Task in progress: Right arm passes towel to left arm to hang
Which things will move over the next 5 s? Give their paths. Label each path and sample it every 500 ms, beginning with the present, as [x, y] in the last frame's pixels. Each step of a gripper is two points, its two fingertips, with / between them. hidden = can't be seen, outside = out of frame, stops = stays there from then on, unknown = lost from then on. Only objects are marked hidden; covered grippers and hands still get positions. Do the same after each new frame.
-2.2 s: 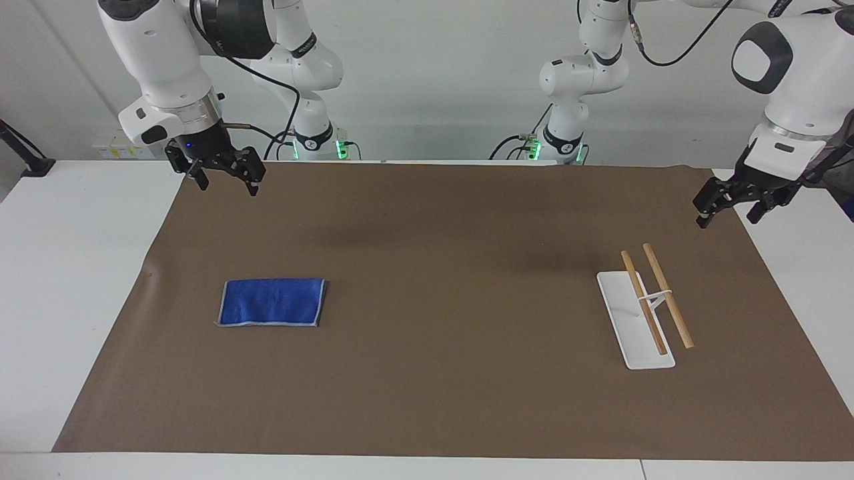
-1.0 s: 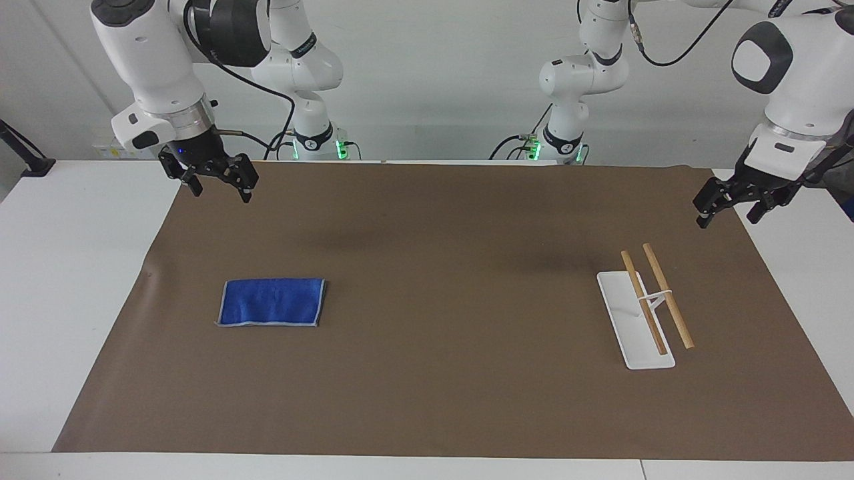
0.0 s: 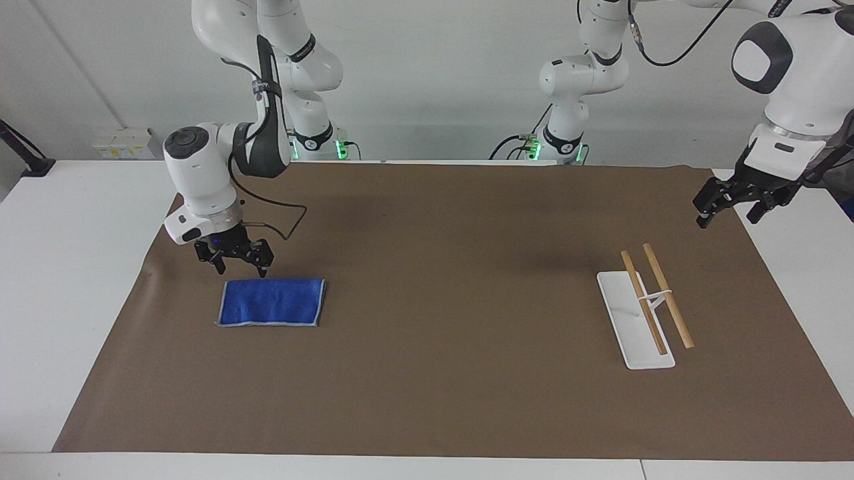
blue towel: [272, 303] [272, 303] [272, 303] [272, 303] [272, 303] [283, 304] [336, 295] [407, 275] [438, 261] [468, 244] [468, 243]
robot's left gripper: [703, 225]/[750, 220] [700, 223]/[747, 219] [658, 221]/[694, 222] [617, 231]/[643, 230] [606, 234]/[625, 233] [606, 236]/[625, 235] [603, 231]/[622, 231] [572, 220]/[590, 223] [515, 235]/[531, 232] [503, 255]/[515, 246] [493, 252]/[502, 242]
robot's right gripper: [224, 271]/[262, 274] [234, 297]/[270, 299] [243, 301]/[280, 300] [254, 303]/[291, 301] [263, 305]/[284, 304] [283, 297]/[284, 297] [345, 281]/[347, 281] [413, 261]/[415, 261] [451, 245]/[452, 245] [461, 234]/[462, 234] [459, 234]/[460, 234]

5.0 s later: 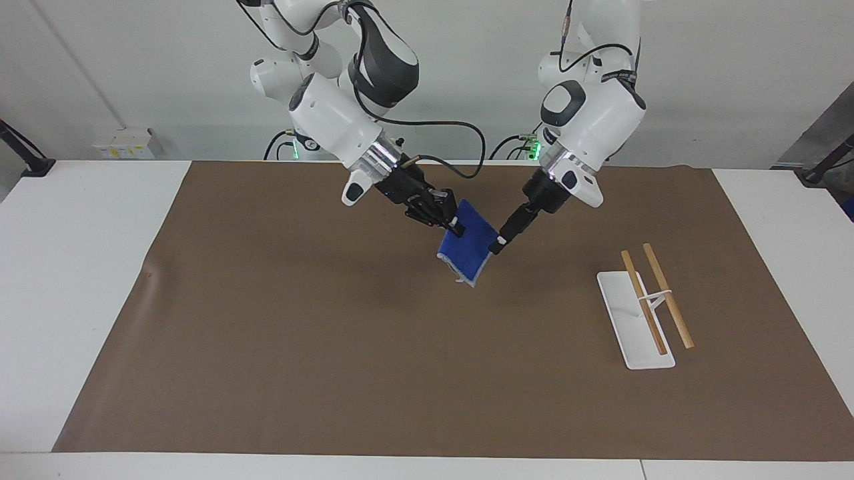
blue towel: [468, 243] [468, 243] [466, 241] [463, 241] [460, 245] [512, 269] [592, 297] [605, 298] [668, 299] [669, 299] [662, 300]
robot's left gripper: [494, 252]/[503, 242] [478, 245]/[485, 234] [482, 252]/[486, 243] [481, 251]/[482, 249] [482, 250]/[482, 250] [530, 271]/[530, 270] [622, 292]/[621, 292] [697, 293]/[697, 293] [735, 291]/[734, 290] [721, 291]/[720, 290] [708, 290]/[708, 289]
robot's right gripper: [459, 234]/[460, 234] [459, 234]/[460, 233] [457, 233]/[458, 233] [456, 233]/[457, 233] [446, 236]/[449, 235] [369, 230]/[394, 229] [288, 213]/[322, 217] [230, 198]/[269, 208] [190, 183]/[232, 196] [186, 180]/[228, 192] [193, 180]/[236, 191]

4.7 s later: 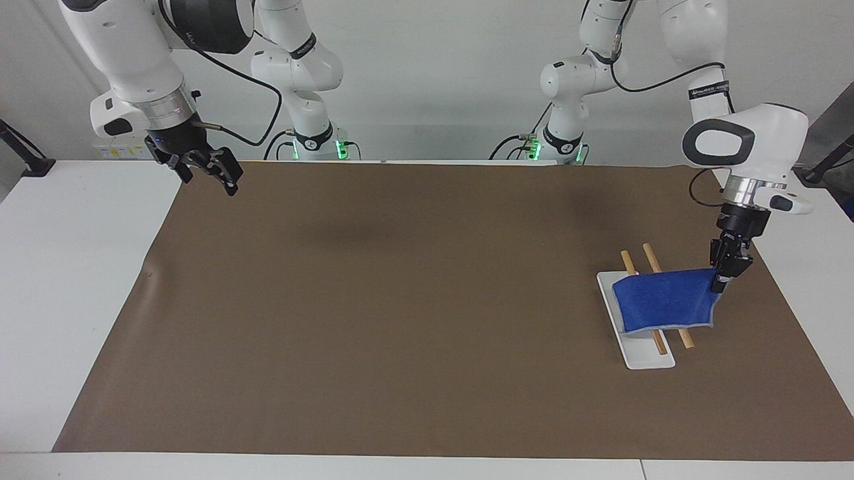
blue towel: [667, 300] [660, 300] [653, 301] stops
robot's left gripper: [717, 291]/[717, 290] [704, 289]/[704, 289] [696, 297]/[695, 294] [713, 301]/[706, 289] [738, 288]/[742, 275] [750, 253]/[765, 240] [696, 238]/[725, 228] [667, 238]/[696, 227] [680, 214]/[711, 204] [686, 197]/[722, 187] [686, 176]/[732, 165]

